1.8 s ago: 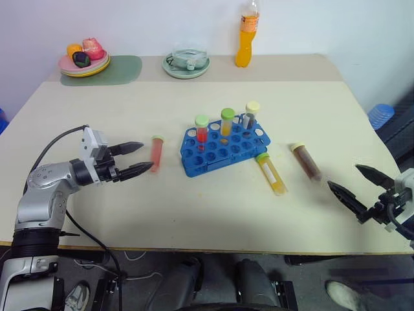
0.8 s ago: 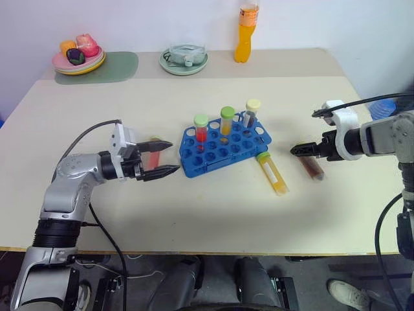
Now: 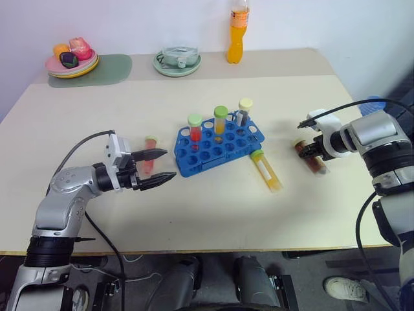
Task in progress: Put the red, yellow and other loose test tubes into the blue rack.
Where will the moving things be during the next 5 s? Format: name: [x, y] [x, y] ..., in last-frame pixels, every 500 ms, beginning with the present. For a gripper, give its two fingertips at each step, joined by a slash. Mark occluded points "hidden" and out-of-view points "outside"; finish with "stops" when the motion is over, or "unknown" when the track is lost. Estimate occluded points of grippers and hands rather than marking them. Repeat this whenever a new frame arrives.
brown test tube with cream cap: [310, 156] [281, 142] [253, 126] [252, 120] [246, 121] [248, 121] [252, 122] [251, 125] [251, 129] stops
left gripper: [168, 152]/[177, 173] [167, 151]/[177, 172] [169, 146]/[179, 166] [170, 139]/[181, 158] [171, 138]/[182, 157] [171, 139]/[182, 158] [171, 139]/[183, 159] [173, 140]/[185, 159] [175, 140]/[186, 160] [177, 141]/[188, 161] [178, 145]/[188, 165]
right gripper: [299, 155]/[306, 148] [270, 140]/[279, 132] [244, 121]/[256, 114] [245, 114]/[259, 110] [238, 116]/[253, 111] [240, 116]/[255, 112] [245, 117]/[259, 113] [250, 124]/[268, 117] [256, 131]/[276, 121] [267, 142]/[288, 132] [260, 151]/[276, 142]

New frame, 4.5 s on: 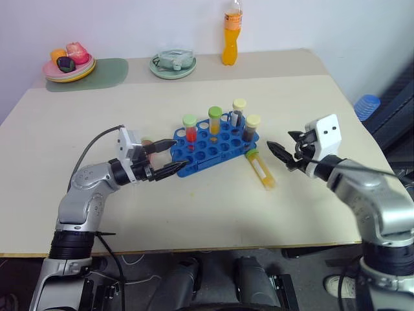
yellow test tube with green cap: [261, 169] [261, 169] [261, 170] [262, 179] [244, 164] [218, 126] [218, 129] [221, 132] [221, 136] [222, 139] [224, 141]
left gripper: [177, 141]/[188, 161] [178, 145]/[188, 165] [178, 149]/[188, 169] [176, 150]/[186, 170] [174, 149]/[185, 168] [173, 144]/[184, 163] [173, 140]/[186, 158] [172, 140]/[185, 159] [164, 139]/[178, 154] [154, 137]/[169, 148] [144, 131]/[156, 136]
right gripper: [267, 142]/[288, 132] [260, 151]/[276, 142] [254, 160]/[264, 153] [249, 176]/[257, 166] [231, 164]/[241, 152] [207, 121]/[221, 112] [209, 122]/[222, 116] [212, 125]/[226, 121] [219, 142]/[234, 131] [227, 162]/[244, 144] [244, 168]/[260, 142]

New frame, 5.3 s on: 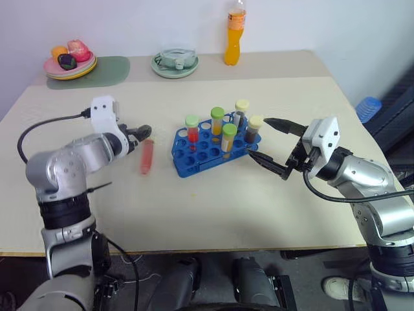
red test tube with light green cap: [147, 156] [146, 155] [146, 155] [147, 155] [137, 156] [146, 118] [182, 130] [200, 128] [205, 135] [207, 137] [207, 139]
left gripper: [146, 126]/[151, 130] [150, 131]/[162, 136] [147, 140]/[162, 144] [143, 148]/[155, 149] [131, 148]/[144, 150] [140, 111]/[156, 115] [179, 121]/[191, 128] [197, 119]/[209, 127] [203, 127]/[214, 135] [206, 129]/[216, 138] [205, 132]/[216, 141]
right gripper: [246, 150]/[263, 120] [243, 149]/[261, 120] [245, 150]/[263, 122] [245, 153]/[264, 126] [243, 153]/[263, 126] [243, 157]/[262, 131] [257, 166]/[281, 144] [265, 170]/[293, 151] [269, 176]/[298, 158] [270, 184]/[299, 165] [268, 184]/[296, 163]

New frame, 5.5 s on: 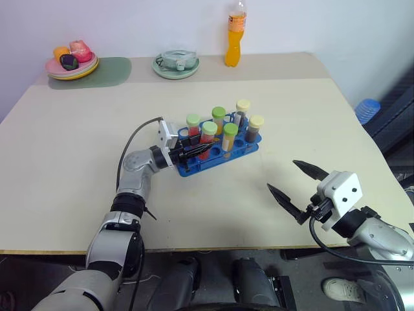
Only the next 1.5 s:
red test tube with light green cap: [206, 141] [205, 144] [202, 147] [201, 148]
left gripper: [204, 134]/[215, 143] [196, 135]/[209, 149] [185, 136]/[200, 156] [172, 141]/[190, 162]
right gripper: [267, 183]/[292, 161] [269, 181]/[294, 159] [272, 179]/[298, 159] [276, 178]/[300, 159]

